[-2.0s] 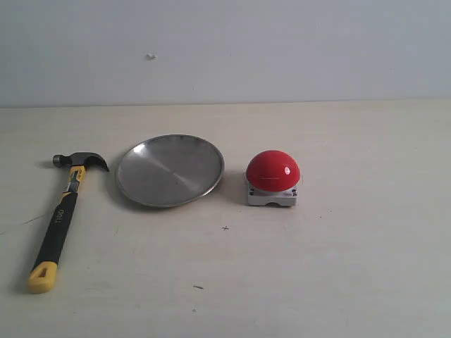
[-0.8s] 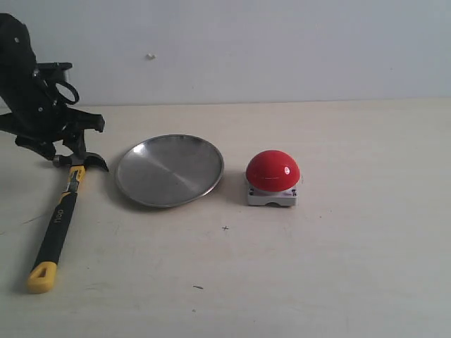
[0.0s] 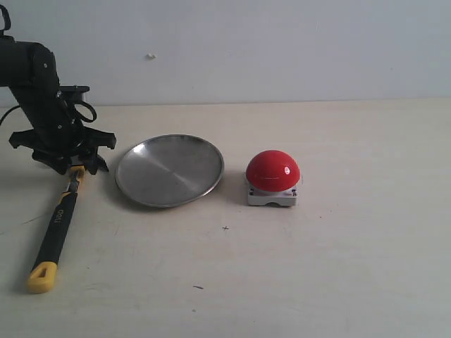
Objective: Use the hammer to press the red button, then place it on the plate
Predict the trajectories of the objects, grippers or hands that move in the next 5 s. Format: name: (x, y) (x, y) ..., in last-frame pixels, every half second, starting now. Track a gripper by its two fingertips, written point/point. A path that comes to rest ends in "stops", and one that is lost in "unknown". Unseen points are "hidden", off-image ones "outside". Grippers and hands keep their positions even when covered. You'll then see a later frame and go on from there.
black and yellow claw hammer: (61, 217) (61, 217) (58, 213) (51, 203) (54, 175) (82, 159) (115, 146) (137, 144) (133, 146) (119, 155) (121, 140)
robot's left gripper: (67, 171)/(98, 172) (63, 180)/(94, 179) (65, 186)/(94, 186) (67, 180)/(85, 180) (54, 119)/(74, 118) (123, 113)/(142, 112) (119, 73)/(141, 75) (143, 74)/(165, 75) (144, 77)/(167, 78) (145, 79)/(167, 81) (134, 69)/(157, 71)
robot's right gripper: outside outside outside outside outside outside outside (421, 125)/(422, 125) (167, 193)/(198, 182) (110, 208)/(156, 186) (144, 183)/(192, 164)

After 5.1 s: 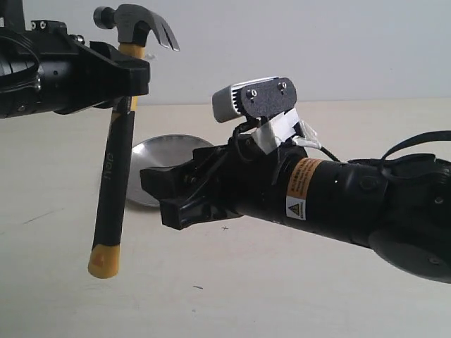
black and yellow claw hammer: (121, 137) (123, 139) (125, 141) (137, 141) (155, 135) (195, 99) (236, 102) (245, 114) (277, 122) (323, 137) (332, 170)
robot's left gripper: (130, 67)/(153, 69) (128, 65)/(151, 65) (130, 69)/(152, 69) (132, 74)/(155, 75) (92, 27)/(130, 31) outside outside outside outside outside outside
robot's right gripper: (142, 181)/(191, 161) (110, 176)/(154, 164) (79, 174)/(124, 164) (95, 171)/(112, 168) (124, 143)/(141, 145) (172, 97)/(192, 98) (207, 112)/(228, 110) (218, 134)/(239, 129) (262, 108)/(281, 107) (301, 164)/(319, 160) (303, 116)/(323, 113)

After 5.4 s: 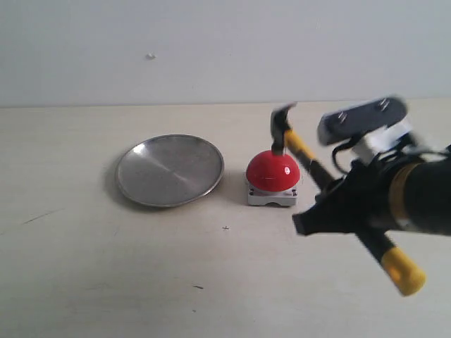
black and yellow claw hammer: (340, 196) (309, 169) (261, 129) (212, 123) (179, 143) (177, 156) (179, 168) (180, 173) stops
robot's right gripper: (314, 198)/(332, 192) (294, 151)/(312, 148) (232, 110)/(246, 118) (191, 123)/(204, 130) (162, 143)/(175, 149) (161, 157)/(173, 163) (164, 160)/(177, 164) (168, 161)/(190, 167) (179, 115)/(197, 112) (172, 161)/(172, 161) (256, 189)/(257, 189)

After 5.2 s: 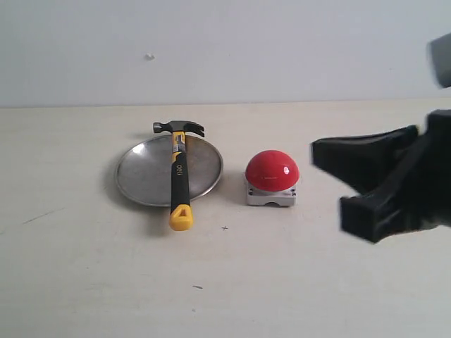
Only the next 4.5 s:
robot's right gripper: (320, 150)/(321, 150) outside outside outside stops

